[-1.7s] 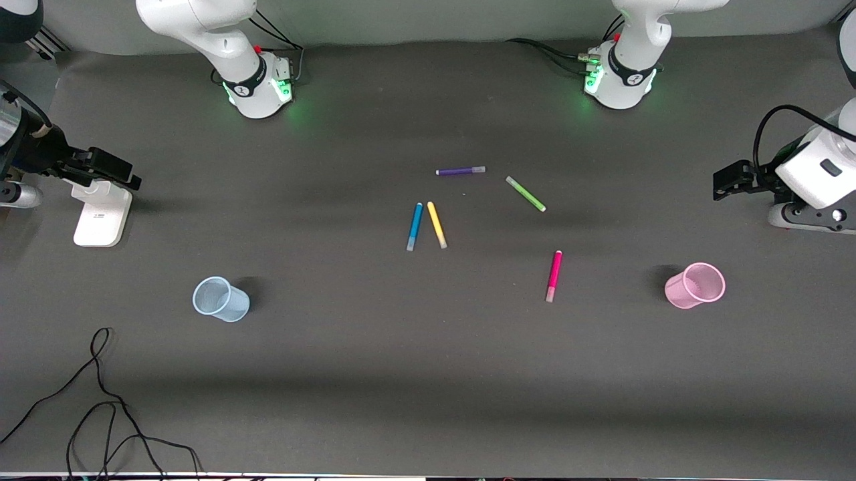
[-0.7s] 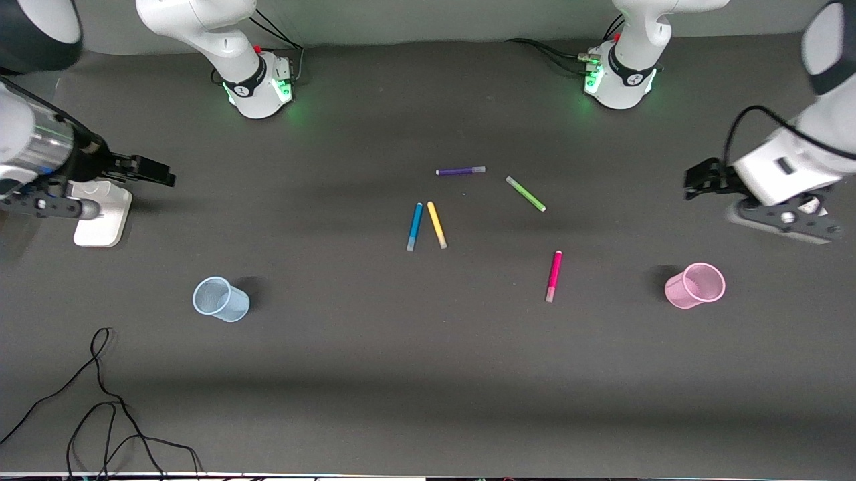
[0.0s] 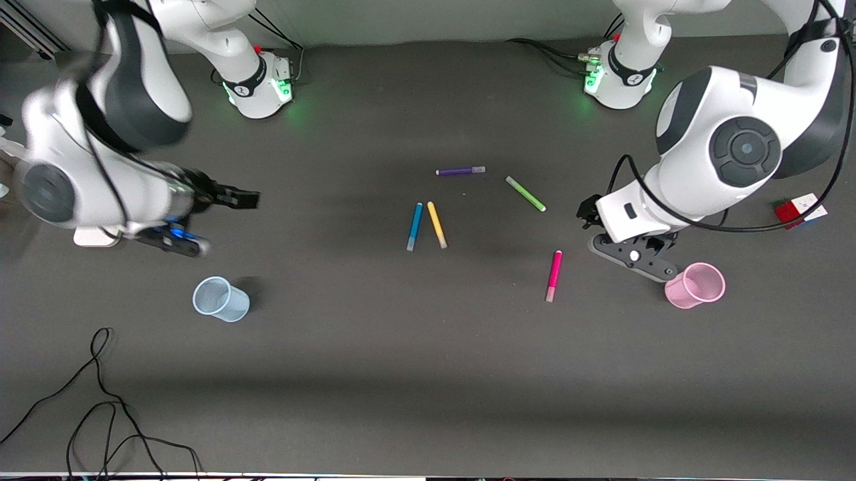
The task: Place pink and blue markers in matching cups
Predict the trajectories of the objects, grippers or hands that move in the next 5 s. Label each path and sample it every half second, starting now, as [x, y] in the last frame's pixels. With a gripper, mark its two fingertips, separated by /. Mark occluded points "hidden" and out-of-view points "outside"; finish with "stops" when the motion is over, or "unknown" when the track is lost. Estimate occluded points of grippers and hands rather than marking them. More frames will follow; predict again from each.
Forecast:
blue marker: [415, 226] [415, 226] [415, 226] [415, 226] [415, 226] [416, 227] [416, 229] [371, 227] [269, 214] [197, 226] [188, 269]
pink marker: [554, 275] [554, 275] [554, 275] [554, 275] [554, 275] [553, 276] [566, 279] [618, 266] [705, 242] [755, 227] [746, 230]
robot's left gripper: [587, 225]/[632, 245] [564, 247]/[606, 265] [544, 259]/[581, 273] [536, 265]/[570, 278] [542, 269]/[563, 277] [549, 272]/[556, 274] [559, 275]/[566, 278] [605, 262]/[613, 263] [708, 234]/[717, 234] [752, 226]/[761, 226] [746, 222]/[754, 222]
robot's right gripper: [217, 186]/[257, 196] [300, 226]/[333, 243] [362, 226]/[389, 247] [386, 219]/[412, 237] [395, 226]/[415, 239] [400, 232]/[417, 243] [409, 237]/[413, 241] [370, 243]/[375, 247] [242, 225]/[249, 230] [170, 243]/[177, 247] [175, 287]/[181, 290]

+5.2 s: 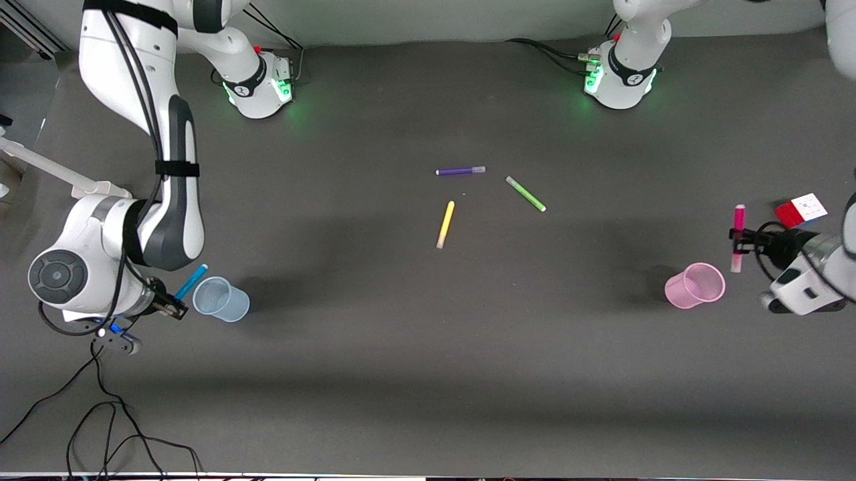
blue marker: [187, 286] [186, 303] [189, 313] [193, 317] [195, 314] [197, 307] [206, 301] stops
pink marker: [737, 238] [716, 251] [708, 261] [702, 269] [695, 280] stops
robot's left gripper: [732, 234]/[740, 233] [712, 247]/[719, 247] [703, 258]/[710, 258] [697, 266]/[712, 265] [699, 273]/[739, 269] [727, 262]/[774, 259] [730, 227]/[783, 226] [726, 204]/[780, 205] [720, 192]/[776, 195] stops
robot's right gripper: [171, 301]/[177, 304] [170, 315]/[175, 319] [168, 326]/[173, 331] [172, 326]/[175, 331] [170, 321]/[173, 327] [170, 313]/[173, 319] [173, 299]/[184, 323] [165, 287]/[181, 323] [122, 249]/[155, 278] [98, 204]/[137, 214] [98, 193]/[139, 201]

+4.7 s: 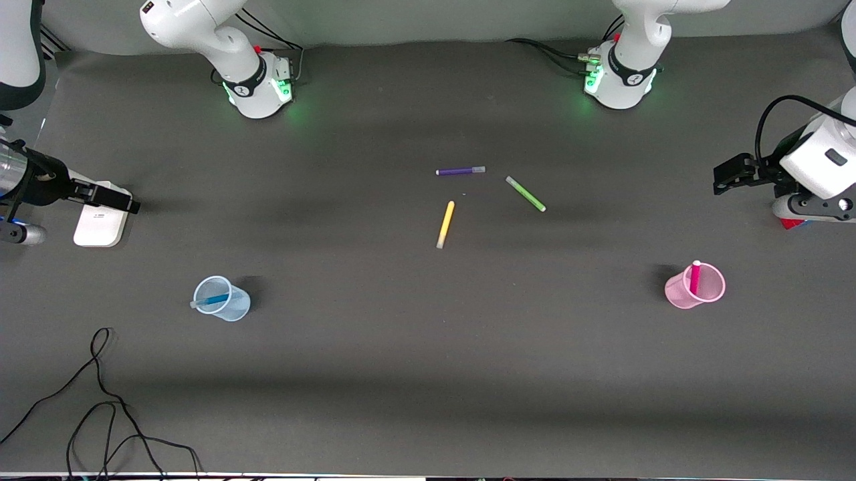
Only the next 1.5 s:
robot's right gripper: [98, 200]/[138, 208] [98, 192]/[139, 200] [85, 184]/[127, 184] [106, 177]/[150, 174]

